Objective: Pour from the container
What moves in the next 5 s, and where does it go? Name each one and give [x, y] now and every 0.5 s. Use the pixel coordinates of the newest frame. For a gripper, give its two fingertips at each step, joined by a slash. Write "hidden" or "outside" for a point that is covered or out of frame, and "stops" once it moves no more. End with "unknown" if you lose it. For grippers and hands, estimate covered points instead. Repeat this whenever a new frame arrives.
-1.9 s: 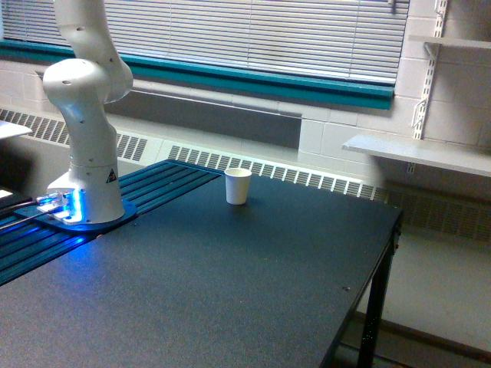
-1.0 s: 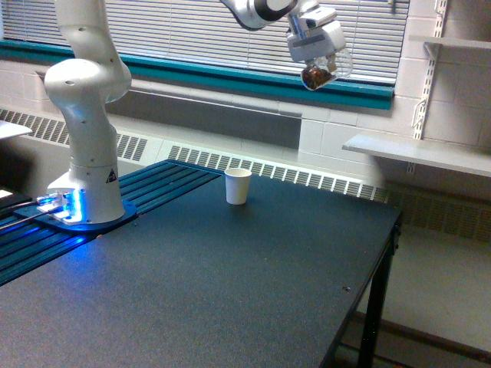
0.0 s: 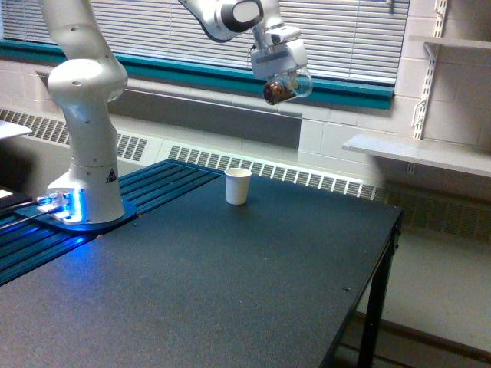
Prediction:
clear plastic cup: [288, 86] [279, 89] [270, 94] [262, 99] [251, 105] [243, 108] [238, 111] [233, 114] [229, 117] [225, 122] [223, 125]
gripper: [287, 88]/[285, 89] [278, 91]/[276, 92] [269, 97]/[267, 97] [261, 102]/[260, 102] [248, 109]/[247, 109] [241, 111]/[240, 111] [236, 114]/[235, 114] [232, 116]/[231, 116] [228, 119]/[227, 119] [224, 124]/[224, 124] [222, 127]/[223, 126]

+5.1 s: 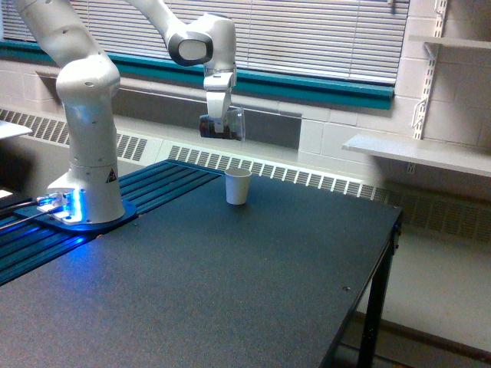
clear plastic cup: [222, 125] [220, 126] [219, 127] [219, 128] [218, 130] [216, 131] [217, 132] [218, 133] stops
gripper: [222, 128]/[222, 127] [219, 129]/[220, 128] [218, 129]/[219, 129] [217, 131]/[218, 130] [216, 132]/[217, 131] [215, 133]/[216, 132] [215, 134]/[216, 133] stops

